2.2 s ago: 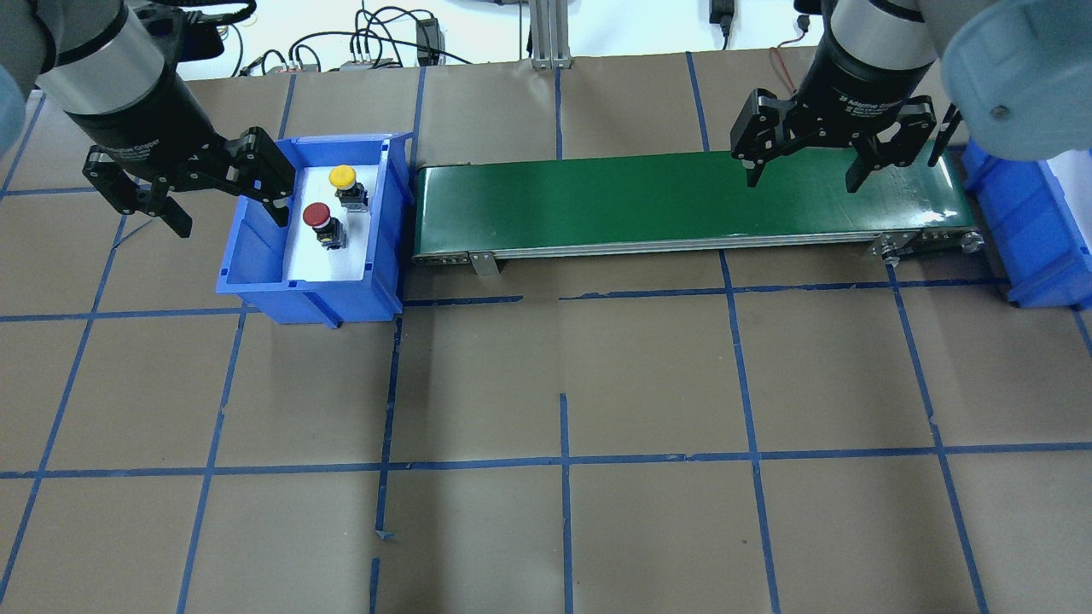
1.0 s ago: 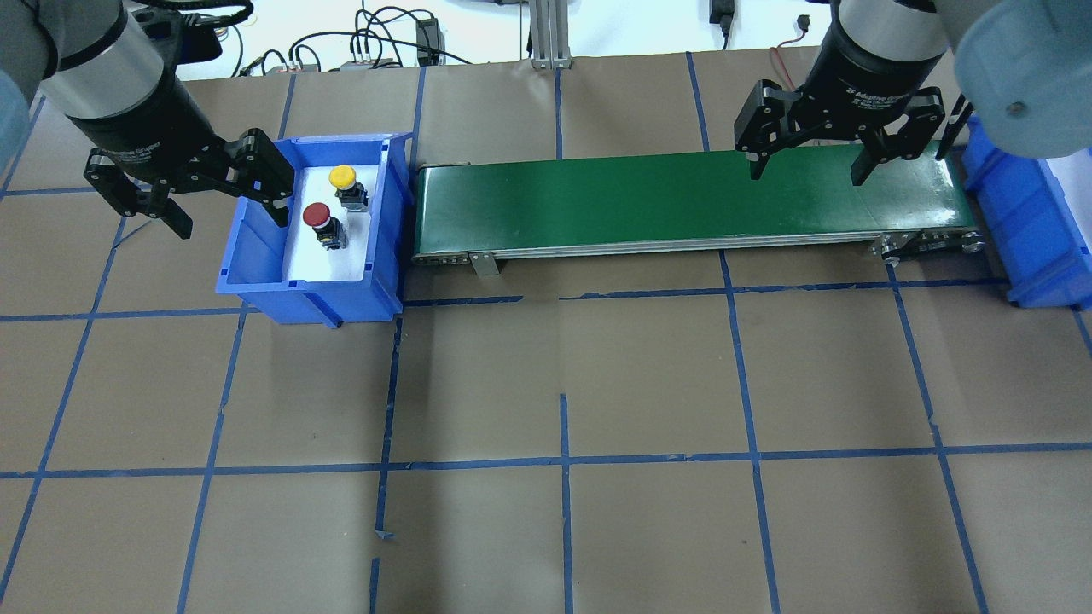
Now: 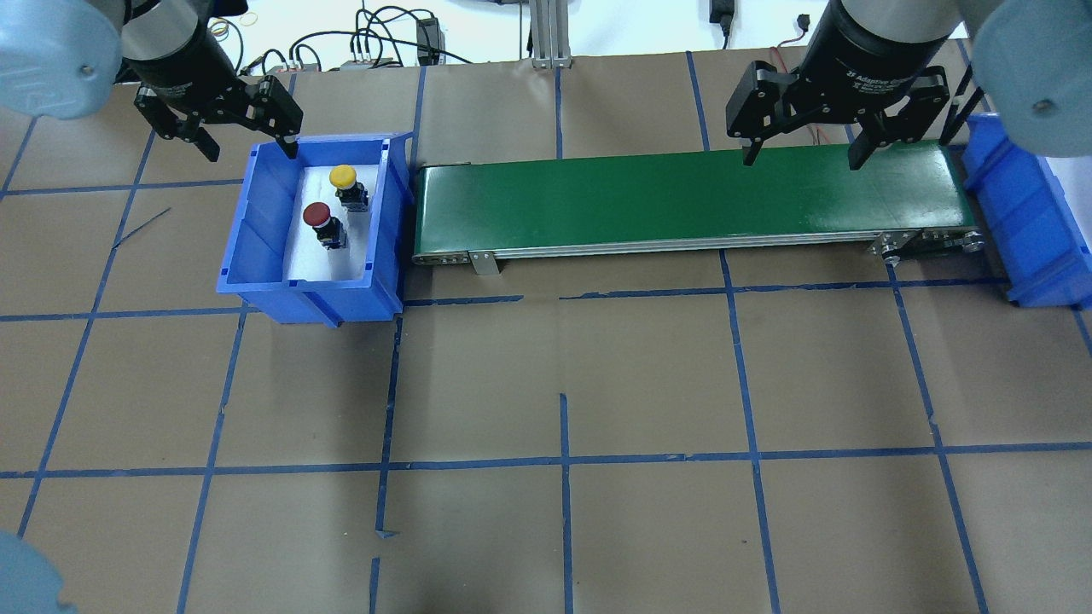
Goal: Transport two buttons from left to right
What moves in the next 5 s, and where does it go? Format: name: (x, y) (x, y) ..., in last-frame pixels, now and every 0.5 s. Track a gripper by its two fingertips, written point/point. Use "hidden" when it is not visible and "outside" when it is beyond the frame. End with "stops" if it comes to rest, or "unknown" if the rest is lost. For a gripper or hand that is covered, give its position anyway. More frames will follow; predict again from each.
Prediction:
red push button: (322, 223) (322, 223) (322, 223) (323, 223) (324, 222) (313, 208) (310, 192) (366, 174) (442, 169) (458, 178) (473, 186)
robot's left gripper: (213, 163)/(287, 160) (258, 168)/(319, 168) (289, 217)/(345, 214) (300, 224)/(348, 220) (311, 212)/(339, 210) (301, 199)/(326, 198) (295, 182)/(323, 178) (362, 163)/(391, 155) (430, 158)/(457, 151) (448, 170)/(474, 164) (452, 174)/(484, 165)

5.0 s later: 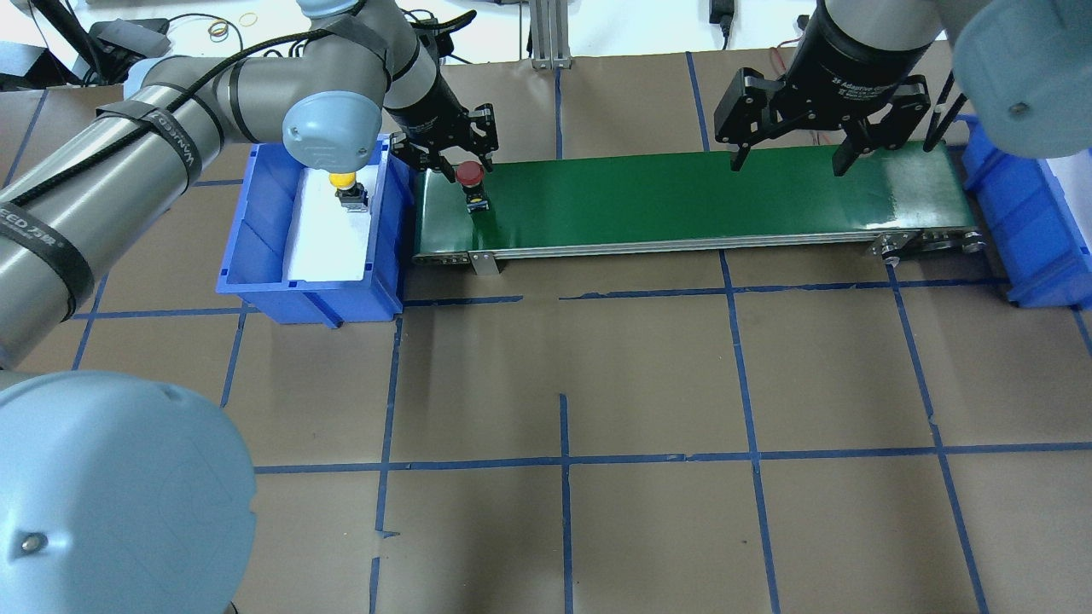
red push button: (473, 186) (483, 186) (492, 186) (497, 186) (508, 185) (519, 184) (529, 184) (536, 183) (548, 182) (558, 182) (566, 182)
robot's left gripper: (451, 174)/(483, 165) (429, 156)/(488, 136) (305, 150)/(366, 135) (257, 162)/(315, 157) (287, 177)/(338, 173) (302, 177)/(351, 173) (328, 167)/(374, 165) (334, 171)/(377, 169) (332, 168)/(375, 163) (327, 169)/(371, 165) (327, 178)/(369, 173)

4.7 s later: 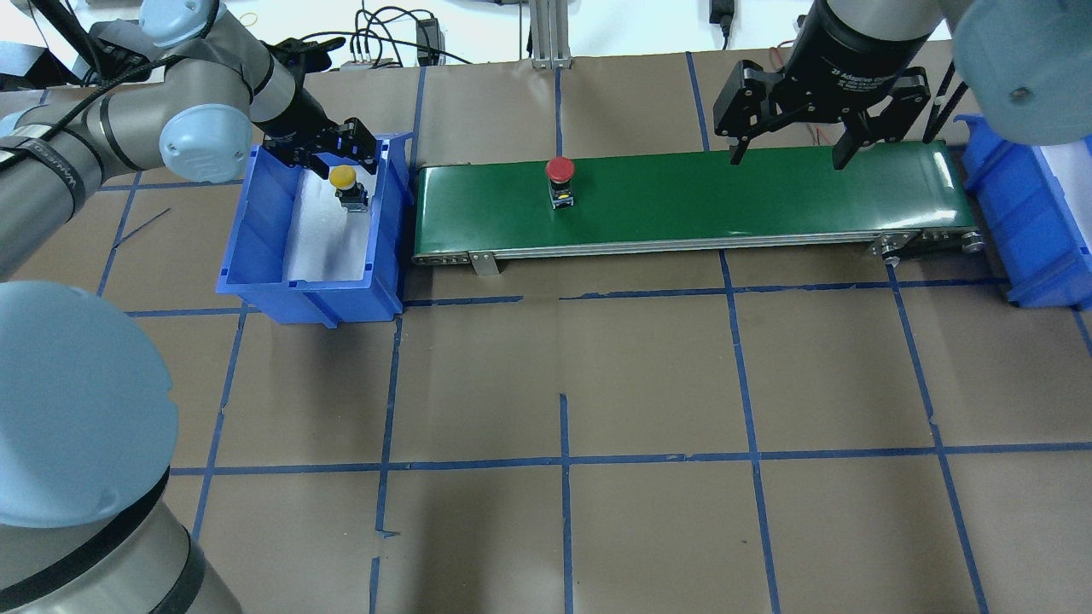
red push button: (561, 182) (570, 181) (580, 181) (590, 181) (599, 180) (608, 180) (617, 179) (623, 179) (632, 178) (640, 178) (647, 177)
yellow push button: (348, 188) (347, 186) (325, 173) (336, 156) (387, 156) (430, 174) (466, 190) (473, 193) (481, 193) (488, 193) (495, 193)
robot's left gripper: (327, 173)/(371, 168) (329, 180)/(365, 176) (324, 168)/(347, 165) (296, 149)/(324, 145) (393, 144)/(421, 136) (452, 169)/(478, 163) (452, 181)/(477, 177) (440, 184)/(487, 177) (400, 167)/(463, 160) (303, 192)/(379, 184) (255, 215)/(337, 203)

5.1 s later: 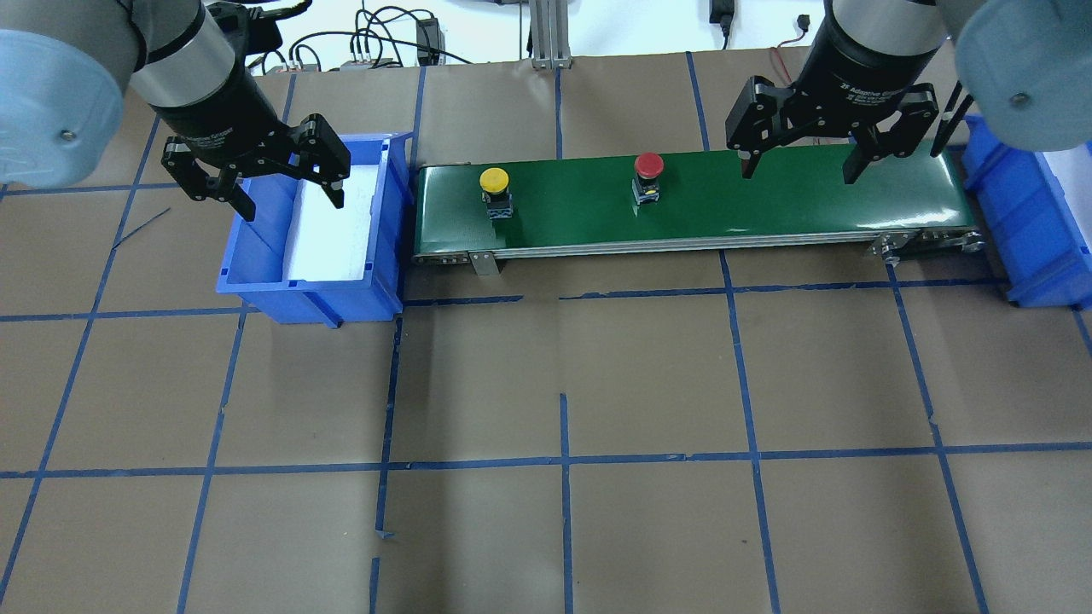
red push button: (648, 177) (659, 177) (670, 176) (680, 176) (689, 176) (697, 176) (705, 176) (713, 175) (721, 174) (728, 173) (737, 172)
yellow push button: (497, 193) (507, 193) (518, 192) (528, 191) (537, 191) (545, 191) (553, 190) (561, 189) (568, 189) (576, 189) (586, 188)
robot's left gripper: (254, 219)/(337, 207) (248, 212)/(332, 200) (241, 204)/(326, 194) stops
robot's right gripper: (750, 170)/(844, 176) (765, 179)/(860, 177) (776, 171)/(874, 165) (765, 150)/(862, 148) (746, 147)/(840, 147) (740, 159)/(831, 159) (725, 174)/(816, 170) (731, 170)/(818, 155) (812, 133)/(890, 109) (902, 138)/(952, 96) (909, 162)/(925, 113)

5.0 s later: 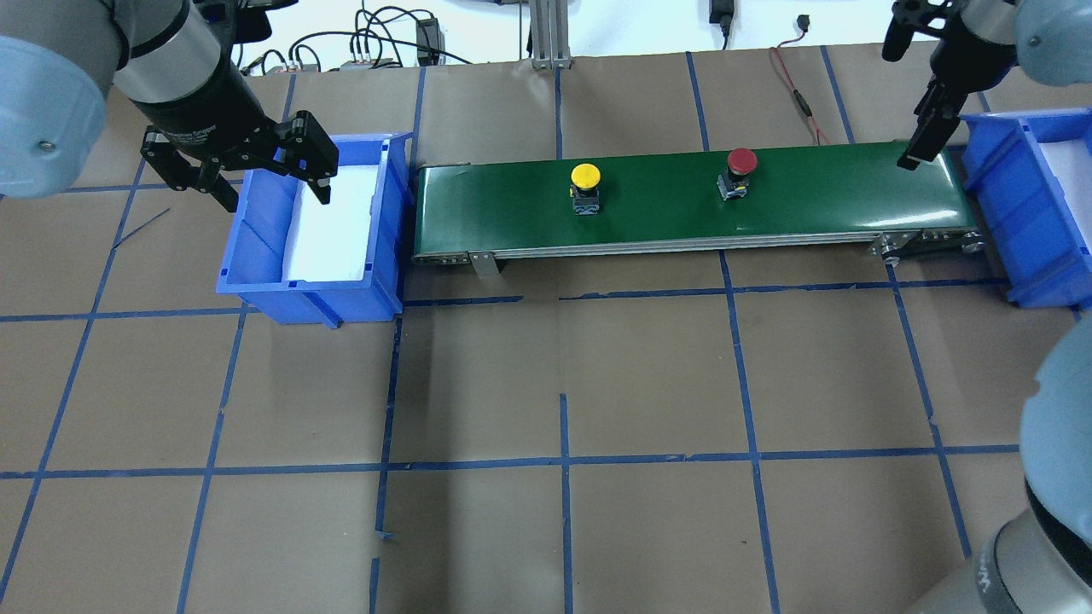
red push button: (737, 172) (746, 172) (753, 172) (760, 171) (767, 171) (776, 171) (784, 171) (792, 171) (801, 169) (809, 169) (818, 169)
yellow push button: (585, 188) (594, 188) (601, 187) (608, 187) (615, 186) (624, 186) (633, 186) (640, 186) (649, 185) (658, 184) (666, 184)
robot's right gripper: (909, 161)/(927, 112) (897, 182)/(896, 130) (882, 184)/(878, 131) (877, 183)/(871, 129) (879, 177)/(872, 122) (880, 176)/(873, 122) (880, 179)/(871, 124) (880, 176)/(871, 122) (879, 180)/(869, 126) stops

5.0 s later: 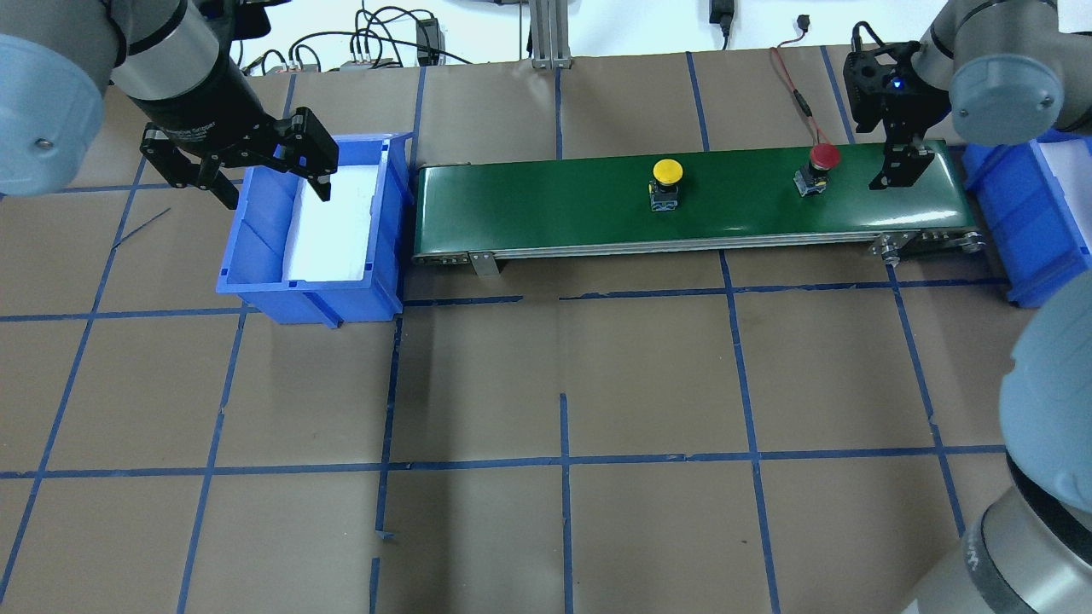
red push button: (817, 169) (827, 169) (835, 167) (842, 167) (853, 167) (860, 166) (868, 162) (968, 119) (1016, 136) (1049, 170) (1082, 203)
yellow push button: (665, 184) (675, 184) (683, 182) (689, 182) (701, 182) (709, 182) (718, 181) (728, 181) (737, 180) (745, 180) (754, 179)
robot's right gripper: (878, 183)/(867, 131) (877, 185)/(866, 133) (876, 186)/(865, 134) (874, 187)/(863, 135) (873, 186)/(862, 136) (872, 184)/(864, 143) (873, 170)/(869, 150) (959, 127)/(956, 105) outside outside outside

